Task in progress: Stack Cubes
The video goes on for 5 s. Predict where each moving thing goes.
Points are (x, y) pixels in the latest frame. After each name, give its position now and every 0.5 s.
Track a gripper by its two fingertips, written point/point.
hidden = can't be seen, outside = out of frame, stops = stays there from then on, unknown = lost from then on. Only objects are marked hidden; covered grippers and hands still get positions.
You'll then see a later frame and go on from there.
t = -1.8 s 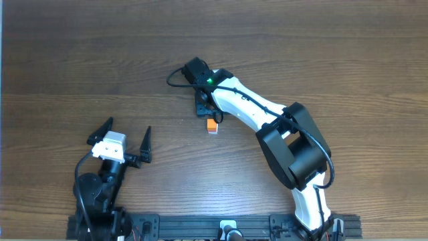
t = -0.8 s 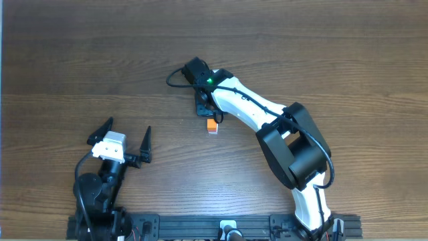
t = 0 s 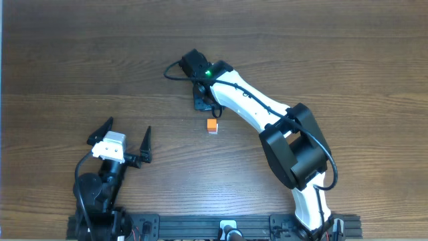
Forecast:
robot's right gripper: (211, 104)/(216, 103) (212, 97)/(217, 97) (206, 107)/(211, 106) (207, 118)/(212, 118) (209, 121)/(214, 120) (211, 120)/(216, 120) (210, 120)/(215, 120) (210, 120)/(215, 120) (207, 120)/(218, 119) (197, 120)/(228, 119) (199, 89)/(232, 89)

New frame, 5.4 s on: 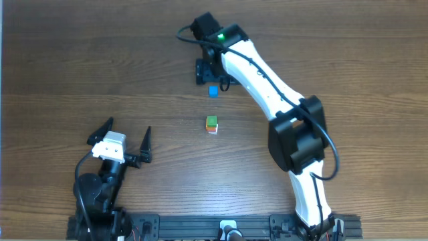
robot's right gripper: (207, 77)/(238, 77) (204, 81)/(232, 80) (204, 86)/(230, 84) (202, 93)/(226, 91) (206, 93)/(221, 92) (212, 93)/(215, 93) (214, 93)/(218, 93) (216, 84)/(221, 83) (214, 114)/(220, 113) (209, 116)/(214, 115) (208, 118)/(214, 118)

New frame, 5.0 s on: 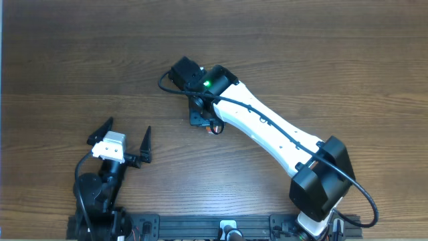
robot's right gripper: (208, 118)/(214, 118) (208, 120)/(213, 119) (210, 119)/(215, 119) (210, 120)/(215, 119) (208, 120)/(216, 119) (195, 118)/(227, 116) (235, 57)/(269, 60) (298, 37)/(334, 43) (310, 73)/(351, 79) (308, 118)/(348, 120) (297, 124)/(337, 119)

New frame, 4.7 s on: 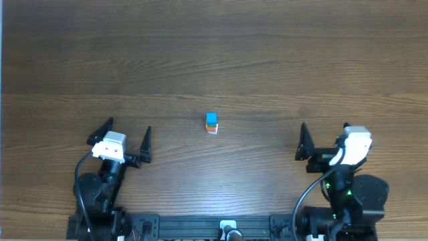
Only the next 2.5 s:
robot's right gripper: (304, 124)/(344, 123) (297, 121)/(336, 116) (288, 122)/(324, 116) (285, 125)/(320, 119) stops

